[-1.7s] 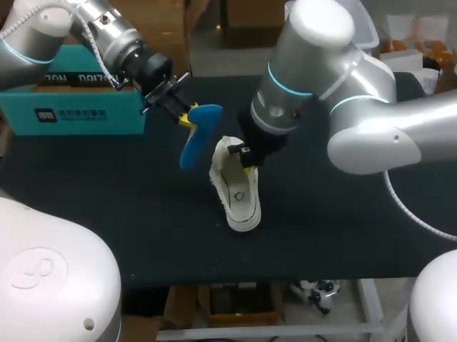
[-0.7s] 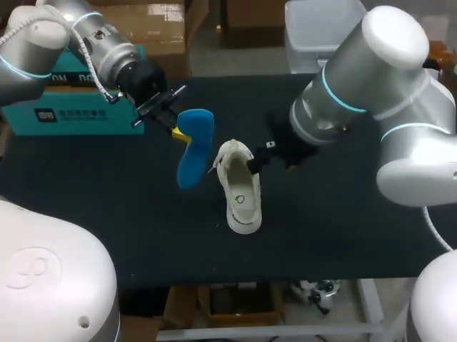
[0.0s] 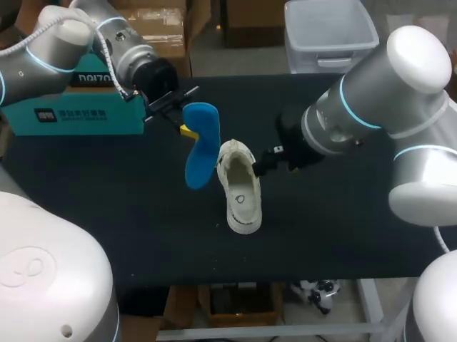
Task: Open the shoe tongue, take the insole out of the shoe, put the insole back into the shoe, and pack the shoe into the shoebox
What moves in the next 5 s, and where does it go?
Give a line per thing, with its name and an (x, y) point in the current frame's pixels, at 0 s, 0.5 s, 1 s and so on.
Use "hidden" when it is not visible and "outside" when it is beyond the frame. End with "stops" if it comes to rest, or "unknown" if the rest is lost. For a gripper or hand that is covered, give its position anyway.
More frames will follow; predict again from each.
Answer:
blue and white insole: (204, 145) (213, 150) (222, 154) (225, 161) (227, 169) (229, 177) (232, 183) (235, 188) (236, 192) (238, 195) (240, 198)
robot's left gripper: (199, 128) (196, 126) (217, 136) (216, 137) (220, 140) (224, 156) (228, 168) (230, 173) (236, 183) stops
robot's right gripper: (277, 169) (280, 170) (286, 173) (281, 167) (276, 179) (272, 186) (267, 187) (265, 189) (260, 195) (257, 198) (256, 195)

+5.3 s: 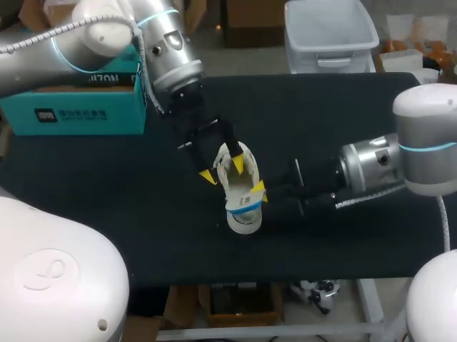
robot's left gripper: (228, 172) (214, 154) (212, 142) (208, 142) (208, 147) (201, 173) (203, 176) (210, 187) (212, 191) (215, 192) (226, 188)

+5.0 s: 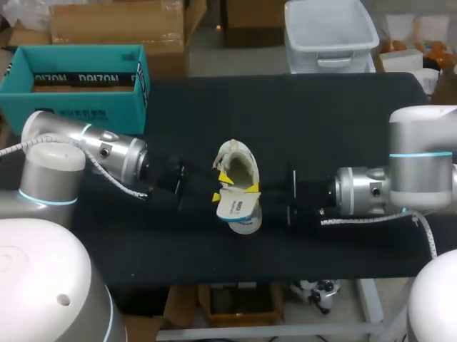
robot's left gripper: (226, 188) (229, 186) (231, 186) (230, 188) (231, 189) (231, 190) (232, 193) (232, 189) (233, 191) (232, 191) (231, 195)

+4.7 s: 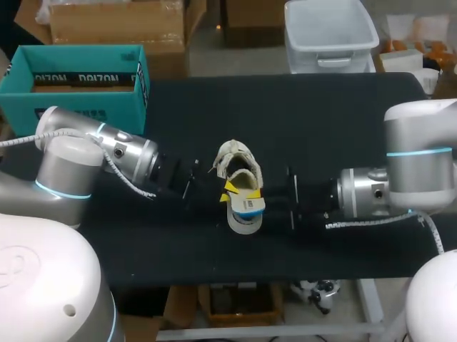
robot's left gripper: (232, 192) (232, 196) (232, 193) (234, 192) (233, 193) (240, 199) (240, 198) (239, 197) (239, 198) (241, 200) (239, 201)
robot's right gripper: (252, 203) (253, 205) (252, 201) (251, 200) (257, 205) (256, 205) (255, 202) (253, 199) (262, 206) (257, 205) (256, 204)

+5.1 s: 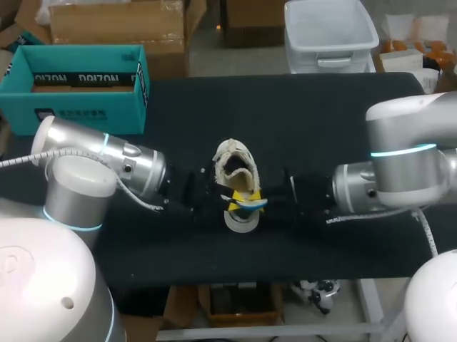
blue and white insole: (243, 193) (241, 192) (237, 192) (235, 193) stops
robot's left gripper: (239, 201) (236, 200) (233, 202) (226, 203) (221, 204) (221, 200) (225, 199) (232, 202) (230, 202) (228, 202) (228, 199)
robot's right gripper: (255, 203) (251, 200) (247, 199) (244, 197) (245, 203) (245, 202) (243, 201) (243, 205) (245, 207) (245, 208) (243, 203)

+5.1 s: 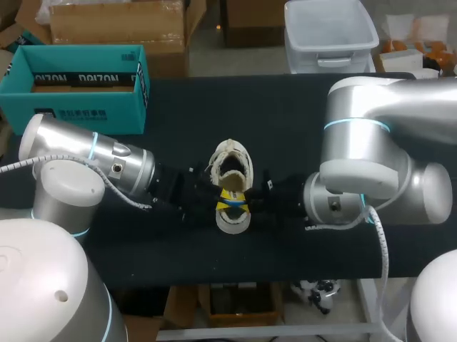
robot's left gripper: (226, 200) (228, 201) (227, 201) (214, 194) (193, 172) (188, 170) (179, 168) (172, 165) (178, 163) (182, 164) (183, 172)
robot's right gripper: (244, 203) (244, 204) (244, 206) (243, 207) (241, 206) (246, 206) (239, 201) (232, 207) (234, 211) (242, 205) (271, 196)

